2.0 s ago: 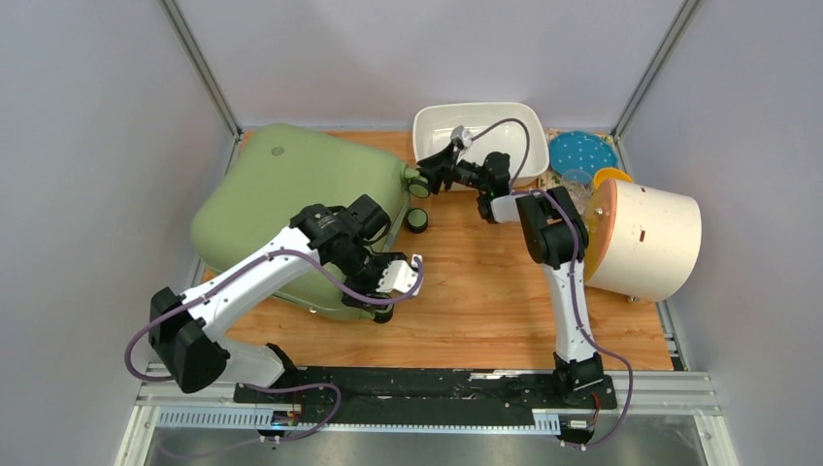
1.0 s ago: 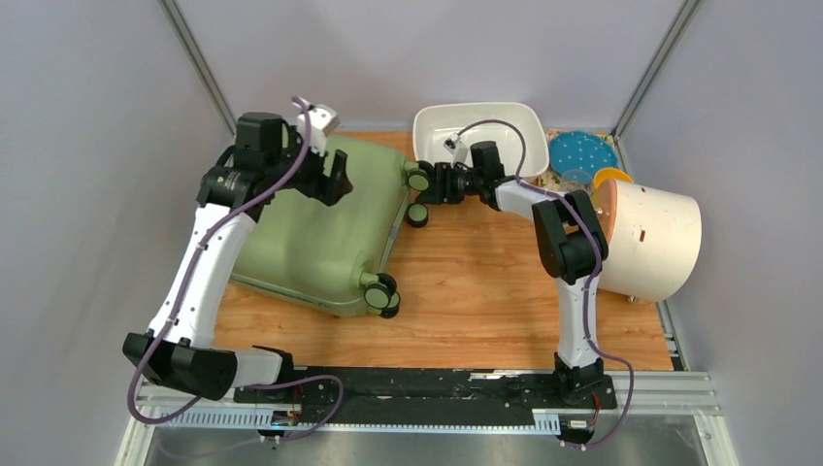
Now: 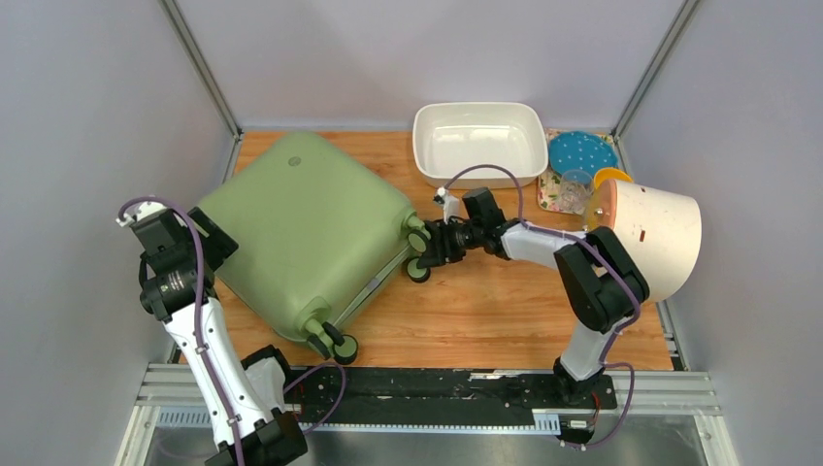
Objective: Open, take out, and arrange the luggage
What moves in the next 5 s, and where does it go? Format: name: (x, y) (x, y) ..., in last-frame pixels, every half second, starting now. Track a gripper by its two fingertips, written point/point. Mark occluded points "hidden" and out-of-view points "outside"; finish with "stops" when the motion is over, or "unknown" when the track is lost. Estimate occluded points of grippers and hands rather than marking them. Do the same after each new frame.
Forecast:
green hard-shell suitcase: (310, 237) (312, 234) (315, 231) (314, 233) (311, 236) (316, 232) (324, 227) (327, 225) (327, 225) (319, 217) (309, 206)
robot's left gripper: (198, 265)/(224, 240) (202, 249)/(220, 224) (204, 196)/(223, 183) (243, 177)/(270, 176) (199, 240)/(220, 223) (225, 195)/(243, 181) (235, 175)/(257, 165) (235, 240)/(261, 232) (246, 246)/(278, 256) (248, 220)/(275, 232) (234, 194)/(262, 201)
robot's right gripper: (418, 264)/(425, 261) (450, 184)/(462, 177) (422, 201)/(434, 193) (408, 225)/(419, 214) (410, 231)/(421, 220) (421, 231)/(432, 221) (420, 238)/(431, 229) (415, 234)/(427, 224) (425, 277)/(435, 260) (399, 291)/(407, 284) (381, 271)/(391, 262)

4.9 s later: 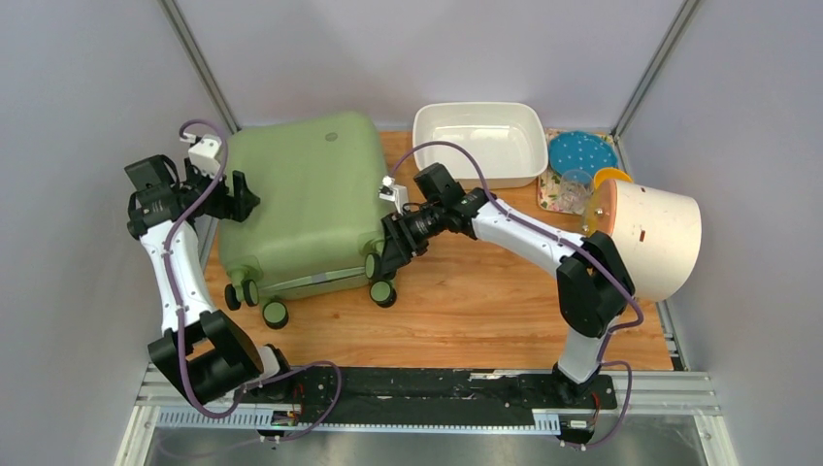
robot's left gripper: (233, 192)/(261, 201) (274, 193)/(301, 207) (308, 195)/(331, 213) (307, 193)/(330, 210) (306, 193)/(330, 210) (308, 195)/(331, 212) (321, 200)/(341, 222) (334, 204)/(349, 231) (340, 203)/(354, 232) (383, 244)/(374, 283) (399, 245)/(382, 279)
robot's right gripper: (378, 271)/(388, 264) (428, 246)/(442, 221) (410, 263)/(418, 246) (398, 260)/(403, 246) (406, 251)/(412, 242) (405, 258)/(412, 240) (399, 262)/(406, 243) (399, 259)/(401, 251) (401, 254)/(401, 254) stops

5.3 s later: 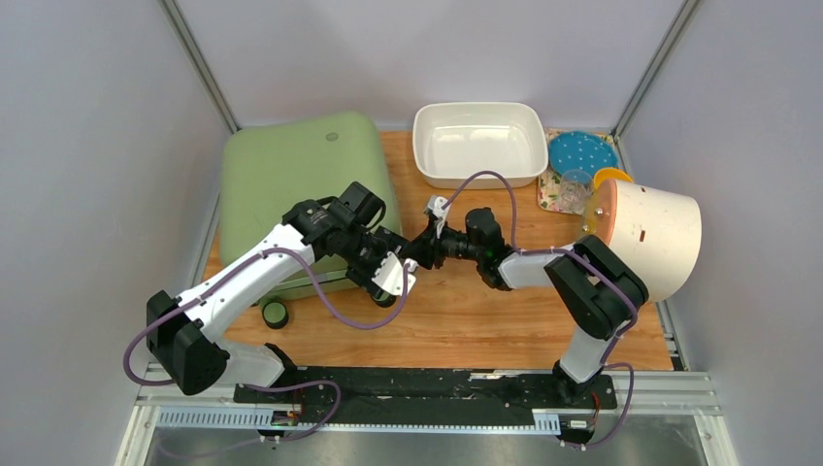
robot's left gripper: (398, 254)/(382, 281) (397, 256)/(381, 283) (394, 260)/(378, 286) (394, 261)/(377, 287) (394, 264)/(377, 290) (392, 269)/(376, 301) (295, 171)/(322, 184) (195, 193)/(218, 181) (240, 155)/(260, 150) (238, 145)/(267, 146) (267, 204)/(294, 210)
robot's right gripper: (399, 255)/(402, 248) (399, 254)/(399, 253) (402, 248)/(402, 247) (400, 212)/(400, 212) (393, 181)/(393, 181) (396, 180)/(407, 173) (411, 199)/(423, 189) (414, 224)/(420, 212) (407, 239)/(410, 226) (375, 261)/(378, 247) (354, 233)/(366, 210)

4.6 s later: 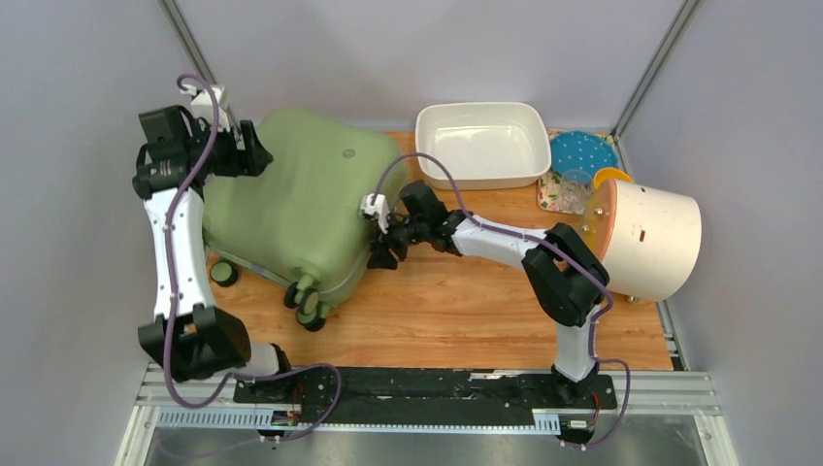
robot's left gripper: (243, 155)/(272, 157) (267, 205)/(294, 212) (272, 203)/(298, 212) (271, 204)/(297, 213) (269, 210)/(296, 219) (261, 202)/(288, 210) (258, 181)/(283, 188) (205, 131)/(236, 128) (204, 102)/(234, 105) (231, 89)/(258, 101) (293, 94)/(311, 114)
robot's right gripper: (367, 266)/(370, 251) (367, 213)/(381, 192) (393, 218)/(403, 210) (364, 244)/(379, 231) (365, 228)/(368, 226) (388, 212)/(388, 212) (396, 193)/(396, 193) (398, 195)/(398, 195) (399, 194)/(399, 194) (401, 200)/(401, 200) (420, 239)/(420, 239)

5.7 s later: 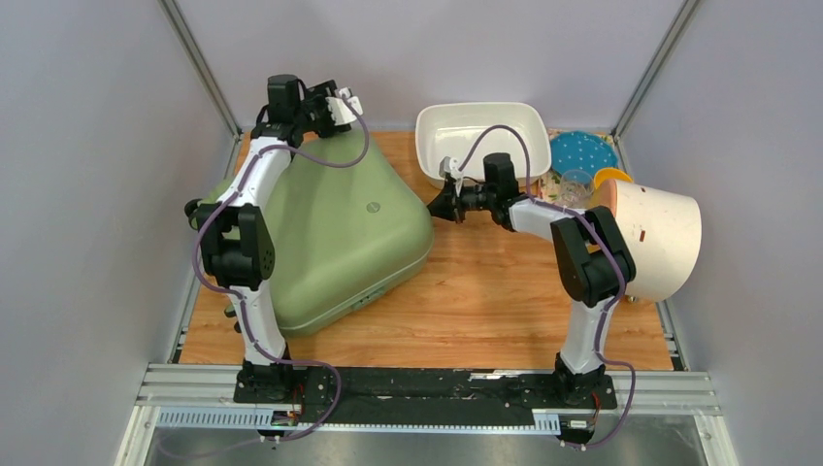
green hard-shell suitcase: (321, 232) (321, 232) (321, 229) (318, 236) (312, 256) (312, 256) (312, 256) (312, 256) (312, 256) (314, 255) (319, 252)
robot's left gripper: (339, 101)/(347, 124) (415, 145)/(416, 169) (336, 98)/(357, 112) (324, 116)/(339, 128) (387, 148)/(390, 162) (391, 150)/(393, 163) (377, 142)/(386, 159) (250, 133)/(277, 135) (188, 171)/(216, 166) (236, 167)/(256, 164) (275, 150)/(292, 154)
robot's right gripper: (425, 210)/(425, 210) (416, 199)/(416, 199) (413, 204)/(413, 204) (413, 212)/(413, 212) (421, 231)/(421, 231) (421, 200)/(421, 200) (408, 193)/(408, 193) (408, 194)/(408, 194) (410, 197)/(410, 197) (415, 208)/(415, 208) (412, 206)/(412, 206)

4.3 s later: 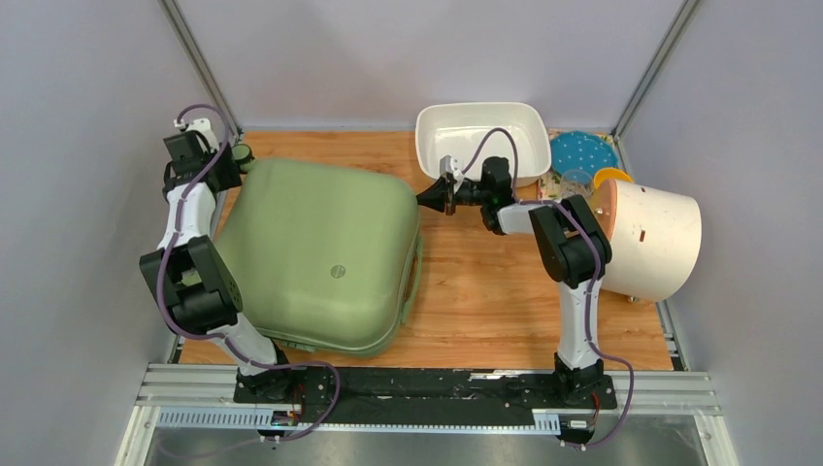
green hard-shell suitcase: (311, 256) (318, 252) (321, 251) (323, 252) (325, 253) (325, 254) (322, 245) (313, 235) (306, 227) stops
robot's left gripper: (218, 180)/(240, 175) (267, 153)/(285, 154) (278, 149)/(295, 154) (274, 153)/(294, 158) (247, 171)/(270, 173) (232, 179)/(260, 185) (220, 189)/(250, 194) (234, 200)/(262, 206) (263, 219)/(291, 230) (278, 241)/(304, 256) (236, 262)/(267, 275)
robot's right gripper: (411, 200)/(411, 200) (415, 206)/(415, 206) (410, 207)/(410, 207) (408, 201)/(407, 189) (452, 181)/(468, 160) (436, 288)/(448, 263) (413, 262)/(429, 240) (395, 211)/(411, 187) (401, 217)/(420, 195) (399, 299)/(414, 275) (375, 298)/(393, 278)

